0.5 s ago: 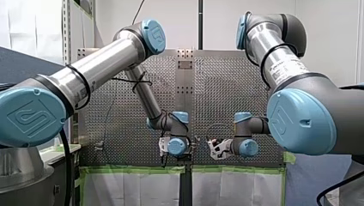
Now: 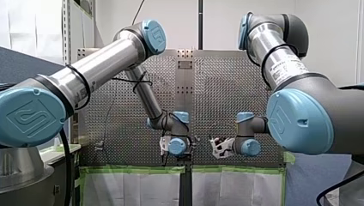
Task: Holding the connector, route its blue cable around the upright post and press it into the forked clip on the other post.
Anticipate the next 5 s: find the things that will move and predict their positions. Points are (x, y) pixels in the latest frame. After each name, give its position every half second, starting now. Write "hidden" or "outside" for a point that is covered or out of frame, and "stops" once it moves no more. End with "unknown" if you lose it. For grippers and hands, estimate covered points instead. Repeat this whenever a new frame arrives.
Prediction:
blue cable with connector: (169, 137) (171, 137) (172, 137) (174, 137) (175, 137) (175, 137) stops
robot's left gripper: (188, 141) (188, 144) (190, 143) (189, 146) (189, 142) (189, 144) (186, 143) (185, 142) (182, 145) (187, 140) (195, 142)
robot's right gripper: (219, 143) (224, 141) (226, 140) (228, 139) (230, 138) (231, 137) (235, 140) (237, 137) stops

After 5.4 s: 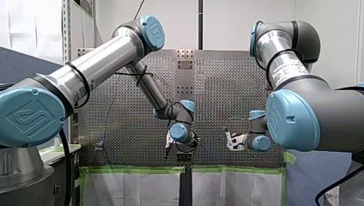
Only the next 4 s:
robot's left gripper: (196, 142) (196, 142) (195, 142) (195, 139) (194, 128) (187, 116) (182, 104) (176, 96) (168, 88)
robot's right gripper: (237, 138) (237, 138) (236, 138) (236, 139) (236, 139) (236, 139) (236, 139) (240, 140) (242, 133)

